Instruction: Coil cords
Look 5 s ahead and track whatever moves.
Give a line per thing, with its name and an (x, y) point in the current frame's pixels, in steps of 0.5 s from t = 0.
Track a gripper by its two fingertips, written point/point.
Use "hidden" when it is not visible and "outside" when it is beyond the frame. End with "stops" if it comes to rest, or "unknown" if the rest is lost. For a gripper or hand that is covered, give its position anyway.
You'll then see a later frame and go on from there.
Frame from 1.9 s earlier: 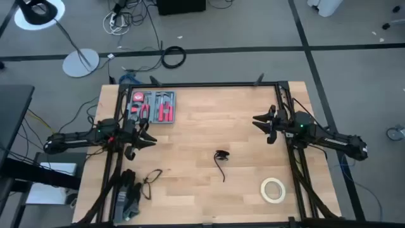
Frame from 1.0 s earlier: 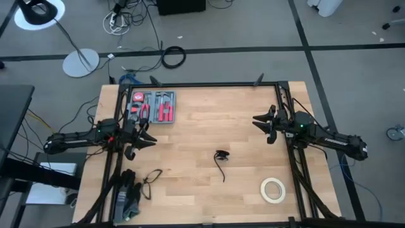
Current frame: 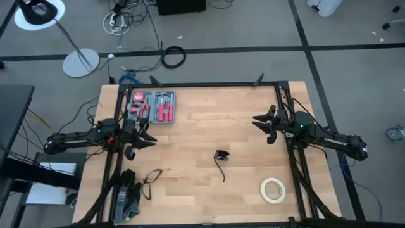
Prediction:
robot's left gripper: (157, 142)/(156, 145) (157, 142)/(156, 145) (157, 142)/(156, 145) (157, 142)/(156, 145) (157, 142)/(156, 145) (157, 142)/(156, 145) (157, 142)/(156, 145) (157, 142)/(156, 145) (155, 138)/(154, 141) (156, 128)/(155, 131) (176, 127)/(176, 130)

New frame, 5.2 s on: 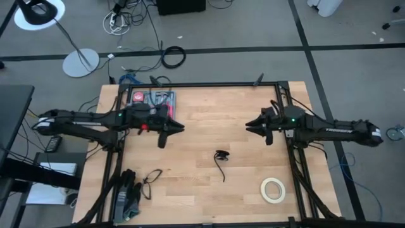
robot's left gripper: (185, 127)/(185, 130) (196, 138)/(196, 141) (207, 152)/(207, 155) (215, 154)/(215, 159) (216, 156)/(215, 163) (217, 154)/(217, 161) (216, 155)/(216, 162) (216, 153)/(216, 160) (216, 156)/(216, 162) (219, 153)/(219, 160) (220, 153)/(221, 159)
robot's right gripper: (245, 129)/(245, 125) (239, 139)/(238, 135) (236, 140)/(236, 136) (236, 139)/(236, 134) (236, 138)/(236, 133) (235, 138)/(236, 133) (235, 149)/(236, 145) (231, 154)/(231, 149) stops

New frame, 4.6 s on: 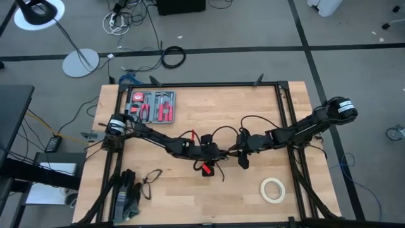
black cord bundle: (220, 159) (221, 158) (222, 157) (222, 157) (219, 154) (216, 149) (216, 145) (218, 142) (220, 140) stops
robot's left gripper: (219, 153)/(219, 160) (221, 152)/(221, 158) (222, 152)/(223, 156) (222, 154)/(222, 154) (218, 150)/(218, 150) (213, 148)/(213, 148) (213, 145)/(213, 145) (215, 144)/(215, 144) (217, 141)/(217, 142) (217, 141)/(217, 141) (216, 136)/(215, 140)
robot's right gripper: (229, 154)/(230, 150) (229, 154)/(230, 150) (230, 155)/(230, 150) (228, 155)/(229, 150) (229, 152)/(229, 148) (231, 149)/(231, 144) (228, 145)/(228, 140) (226, 141)/(227, 136) (226, 138)/(226, 134) (226, 136)/(226, 135) (226, 135)/(226, 135)

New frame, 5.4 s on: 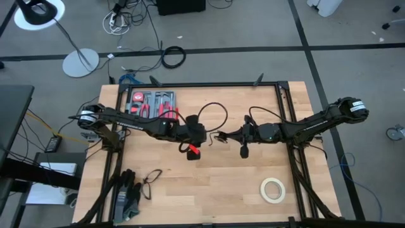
black cord bundle: (220, 137) (219, 141) (219, 141) (219, 141) (219, 139) (221, 134) (222, 128) (222, 130) (221, 128) (225, 123) (226, 120)
robot's left gripper: (205, 137)/(205, 141) (207, 139)/(207, 144) (207, 136)/(208, 142) (209, 137)/(210, 140) (208, 135)/(208, 135) (214, 137)/(214, 137) (220, 144)/(220, 144) (220, 153)/(220, 155) (223, 153)/(223, 155) (225, 158)/(225, 161) (225, 163)/(225, 166)
robot's right gripper: (227, 135)/(227, 135) (226, 138)/(226, 138) (226, 139)/(226, 138) (226, 138)/(226, 138) (226, 137)/(226, 137) (227, 132)/(227, 132) (227, 126)/(227, 126) (228, 126)/(228, 126) (228, 125)/(228, 125) (231, 118)/(231, 118) (233, 115)/(233, 115)

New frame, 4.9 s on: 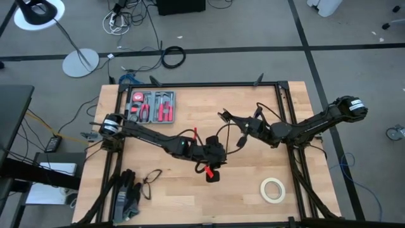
black cord bundle: (226, 120) (226, 118) (227, 118) (223, 136) (222, 141) (221, 142) (221, 142) (221, 137) (222, 129) (223, 121) (225, 118)
robot's left gripper: (226, 162)/(226, 164) (218, 163)/(218, 169) (218, 167)/(218, 173) (212, 144)/(212, 151) (213, 136)/(213, 142) (217, 137)/(217, 144) (218, 140)/(218, 141) (216, 136)/(216, 136) (214, 128)/(214, 129) (220, 121)/(220, 121) (223, 118)/(223, 118)
robot's right gripper: (232, 116)/(232, 116) (235, 116)/(235, 116) (236, 115)/(236, 115) (231, 132)/(231, 132) (230, 136)/(230, 136) (228, 136)/(228, 136) (227, 138)/(227, 138) (227, 139)/(228, 132) (227, 140)/(228, 133) (226, 134)/(227, 128) (224, 136)/(224, 130)

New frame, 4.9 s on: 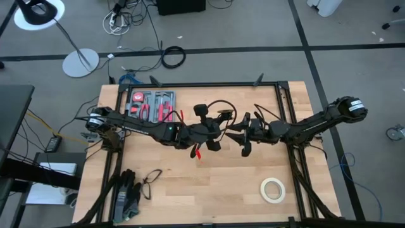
black cord bundle: (225, 118) (225, 117) (225, 117) (224, 120) (223, 129) (222, 135) stops
robot's left gripper: (223, 118)/(223, 118) (223, 118)/(223, 118) (224, 117)/(224, 117) (222, 122)/(222, 122) (217, 129)/(217, 129) (217, 136)/(217, 137) (212, 137)/(212, 137) (213, 138)/(213, 138) (215, 136)/(215, 136) (216, 138)/(216, 138) (215, 133)/(215, 136)
robot's right gripper: (225, 134)/(226, 128) (222, 141)/(222, 135) (219, 142)/(219, 137) (222, 139)/(222, 139) (234, 131)/(234, 131) (238, 138)/(239, 134) (230, 132)/(230, 126) (224, 135)/(224, 129) (218, 136)/(219, 130) (218, 134)/(218, 131) (219, 131)/(219, 131)

